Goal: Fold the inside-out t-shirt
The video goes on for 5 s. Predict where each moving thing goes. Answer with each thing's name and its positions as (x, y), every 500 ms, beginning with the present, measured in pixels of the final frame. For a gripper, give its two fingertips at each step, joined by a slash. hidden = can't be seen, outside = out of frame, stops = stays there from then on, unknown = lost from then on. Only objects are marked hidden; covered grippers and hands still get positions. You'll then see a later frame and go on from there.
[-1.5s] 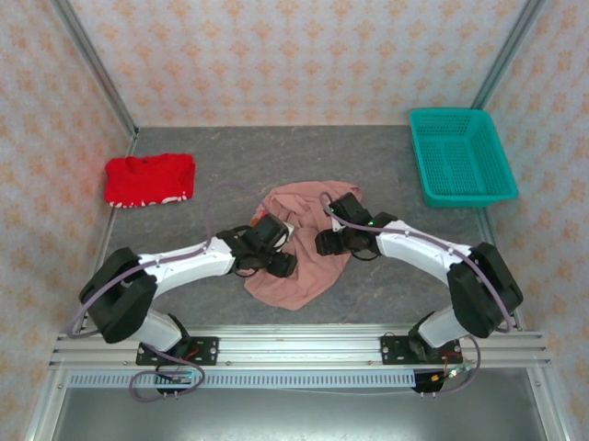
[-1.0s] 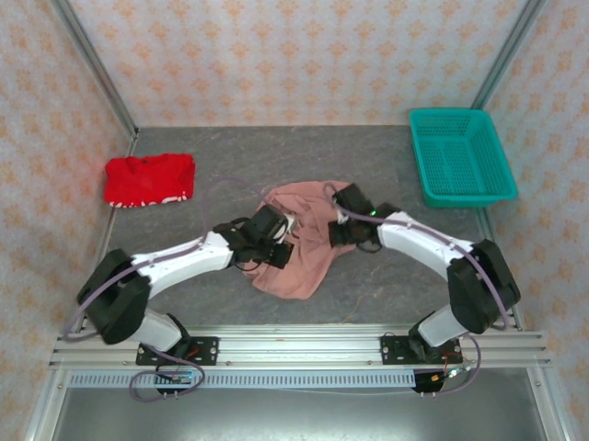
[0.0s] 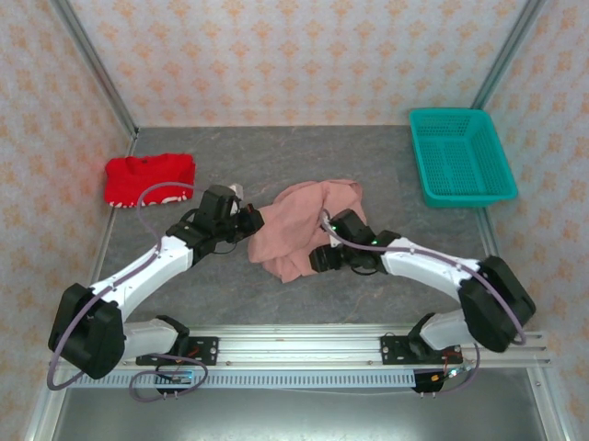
pink t-shirt: (308, 225) (297, 226) (287, 227) (301, 233) (319, 241) (323, 244) (327, 243) (331, 242) stops
robot's left gripper: (262, 219)/(262, 219) (242, 207)/(242, 207) (243, 210)/(243, 210) (240, 213)/(240, 213) (230, 238)/(238, 235) (256, 244)/(279, 248) (260, 237)/(260, 237) (263, 238)/(263, 238) (264, 238)/(264, 238) (264, 238)/(264, 238) (258, 235)/(258, 235)
robot's right gripper: (314, 260)/(331, 255) (357, 209)/(357, 209) (284, 268)/(299, 260) (331, 215)/(331, 215) (361, 221)/(361, 221) (361, 229)/(361, 229) (380, 222)/(380, 222) (337, 233)/(353, 227) (295, 251)/(303, 244) (290, 244)/(301, 235) (301, 228)/(301, 228)

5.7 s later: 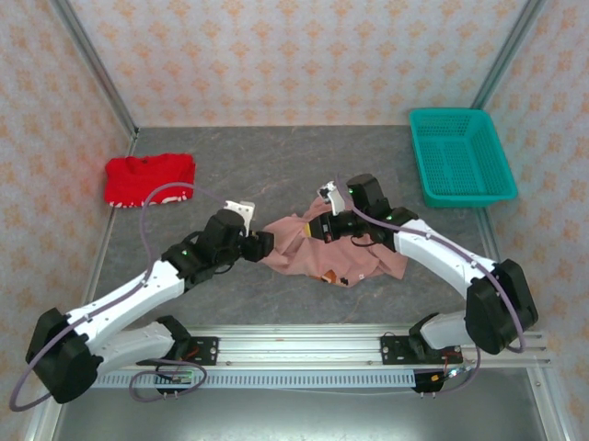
robot's left gripper: (253, 233)/(271, 236) (284, 245)/(285, 246) (299, 245)/(299, 245) (301, 246)/(301, 246) (299, 248)/(299, 248) (298, 247)/(298, 247) (292, 243)/(292, 243) (278, 229)/(278, 229) (277, 242)/(291, 246) (272, 242)/(286, 247) (274, 251)/(289, 258)
robot's right gripper: (306, 229)/(306, 229) (309, 232)/(309, 232) (332, 236)/(341, 234) (313, 255)/(325, 248) (313, 250)/(327, 241) (318, 236)/(323, 233) (325, 234)/(325, 234) (333, 242)/(333, 242) (330, 263)/(333, 262) (318, 254)/(331, 248) (315, 248)/(315, 248)

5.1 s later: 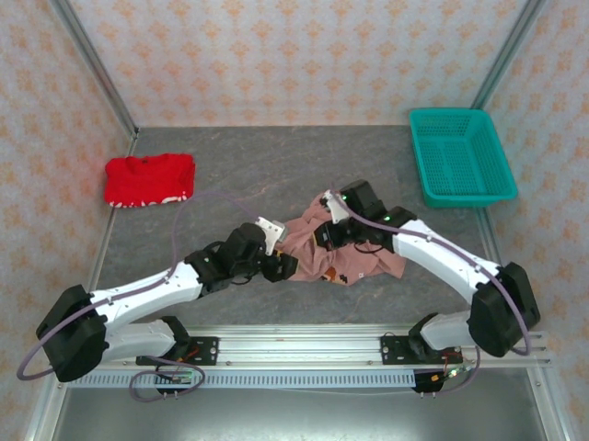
robot's left gripper: (282, 253)/(296, 260) (295, 248)/(307, 252) (308, 238)/(308, 238) (300, 239)/(300, 239) (298, 243)/(298, 243) (264, 235)/(280, 239) (287, 246)/(297, 251) (305, 228)/(305, 228) (304, 245)/(304, 245) stops
robot's right gripper: (315, 239)/(315, 239) (311, 232)/(311, 233) (318, 234)/(319, 234) (329, 237)/(341, 234) (324, 247)/(330, 243) (309, 242)/(309, 242) (308, 239)/(308, 239) (319, 239)/(319, 239) (333, 226)/(345, 224) (314, 253)/(323, 247) (305, 243)/(311, 238)

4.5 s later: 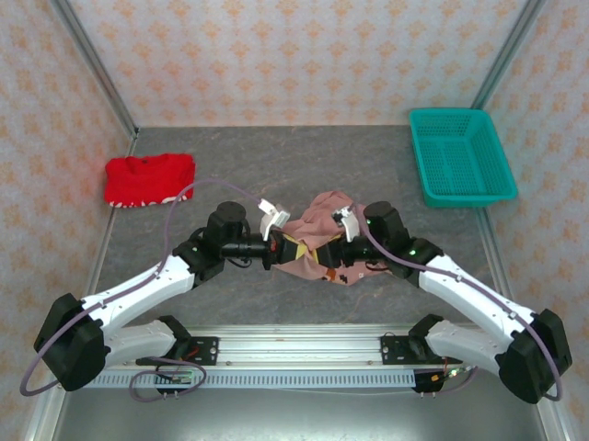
robot's left gripper: (306, 248)/(306, 248) (303, 249)/(303, 249) (301, 252)/(301, 252) (290, 245)/(293, 247) (272, 241)/(286, 250) (293, 232)/(293, 232) (288, 238)/(288, 238) (287, 239)/(287, 239) (271, 240)/(283, 245) (273, 240)/(296, 259) (296, 237)/(308, 250)
robot's right gripper: (314, 253)/(323, 247) (305, 243)/(311, 238) (306, 231)/(307, 230) (306, 224)/(306, 224) (293, 217)/(293, 217) (295, 213)/(298, 213) (314, 233)/(328, 228) (313, 239)/(314, 238) (321, 236)/(321, 236) stops

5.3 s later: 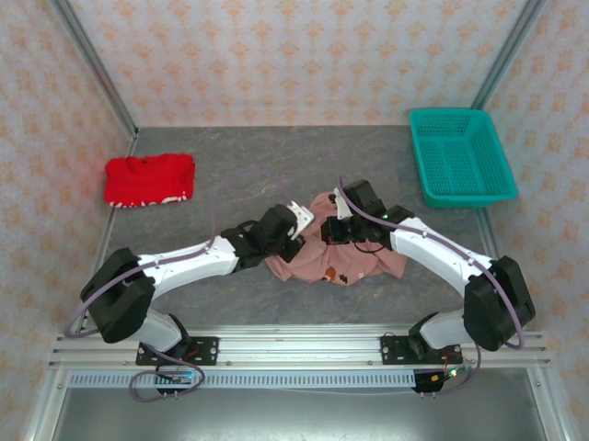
robot's left gripper: (298, 234)/(298, 235) (297, 229)/(297, 229) (277, 230)/(288, 233) (292, 232)/(311, 246) (291, 224)/(302, 232) (294, 220)/(296, 221) (304, 242)/(306, 243) (298, 245)/(308, 251) (314, 257)/(329, 275) (295, 238)/(296, 239) (298, 234)/(299, 234)
robot's right gripper: (323, 234)/(323, 234) (329, 228)/(329, 228) (337, 234)/(337, 234) (332, 235)/(332, 235) (333, 235)/(333, 235) (335, 234)/(335, 234) (338, 229)/(338, 229) (339, 231)/(339, 231) (339, 228)/(339, 228) (339, 228)/(339, 228) (331, 227)/(331, 227)

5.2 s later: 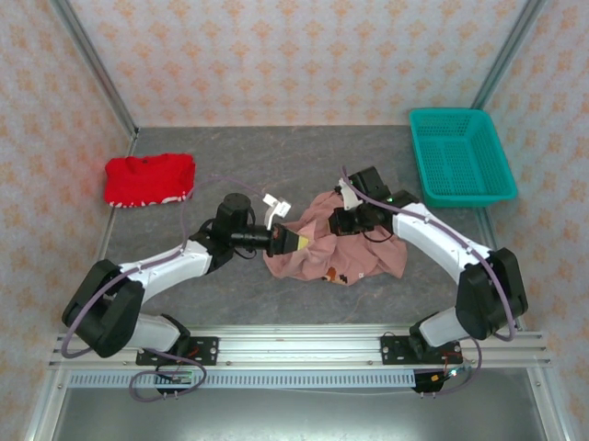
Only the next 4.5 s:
pink t-shirt: (334, 243) (334, 243) (334, 243) (334, 243) (335, 243) (335, 244) (333, 244) (334, 244) (333, 150) (334, 221)
robot's left gripper: (307, 241)/(307, 241) (307, 243)/(307, 243) (306, 243)/(306, 243) (305, 242)/(306, 243) (299, 247)/(307, 255) (304, 275)/(307, 279) (262, 217)/(283, 217) (282, 232)/(282, 232) (253, 162)/(253, 162) (258, 237)/(278, 240)
robot's right gripper: (332, 227)/(334, 226) (322, 239)/(329, 234) (308, 249)/(313, 243) (311, 245)/(311, 245) (313, 234)/(313, 234) (343, 210)/(358, 209) (340, 205)/(360, 204) (347, 213)/(347, 213) (376, 151)/(384, 151) (345, 219)/(366, 219)

